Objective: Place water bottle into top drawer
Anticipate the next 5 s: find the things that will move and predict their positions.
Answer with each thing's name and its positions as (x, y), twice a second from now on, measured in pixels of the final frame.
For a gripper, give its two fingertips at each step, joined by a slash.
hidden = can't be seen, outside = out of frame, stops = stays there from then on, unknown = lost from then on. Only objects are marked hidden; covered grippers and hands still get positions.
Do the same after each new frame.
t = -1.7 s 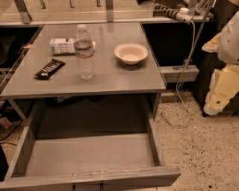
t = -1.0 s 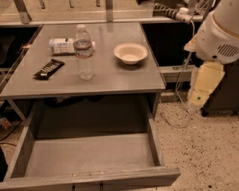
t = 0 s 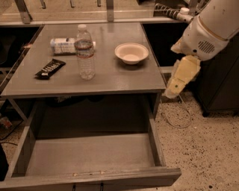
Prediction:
robot gripper with yellow fingers: (169, 96)/(171, 49) (161, 86)/(165, 46) (152, 82)/(158, 42) (136, 77)/(145, 37) (128, 76)/(138, 37) (121, 76)/(129, 38) (106, 76)/(114, 38) (104, 75)/(112, 39) (95, 72)/(103, 40) (89, 70)/(97, 41) (89, 71)/(97, 40)

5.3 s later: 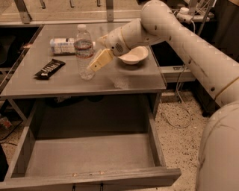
clear water bottle with red-striped label: (84, 54) (84, 54) (84, 54) (84, 53) (84, 53) (88, 55) (96, 59) (103, 68) (106, 79) (110, 87) (112, 90)
robot gripper with yellow fingers: (89, 71)/(97, 40) (82, 70)/(90, 40) (81, 68)/(90, 41) (81, 64)/(87, 45) (81, 62)/(86, 46) (85, 64)/(90, 47) (92, 68)/(97, 51) (98, 78)/(105, 60) (101, 90)/(109, 71) (103, 99)/(113, 79) (105, 101)/(114, 83)

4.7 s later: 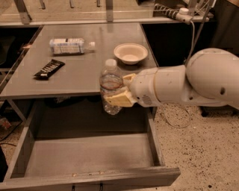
clear water bottle with red-striped label: (112, 88) (112, 92) (111, 105) (111, 120) (108, 126) (105, 130) (103, 132) (102, 133) (101, 133) stops
robot gripper with yellow fingers: (105, 99)/(114, 80) (105, 103)/(115, 84) (105, 116)/(114, 98) (104, 130)/(113, 113) (101, 136)/(110, 119) (99, 140)/(107, 124) (97, 141)/(105, 126) (96, 140)/(104, 126) (96, 140)/(103, 126) (95, 141)/(104, 126) (93, 146)/(109, 122)

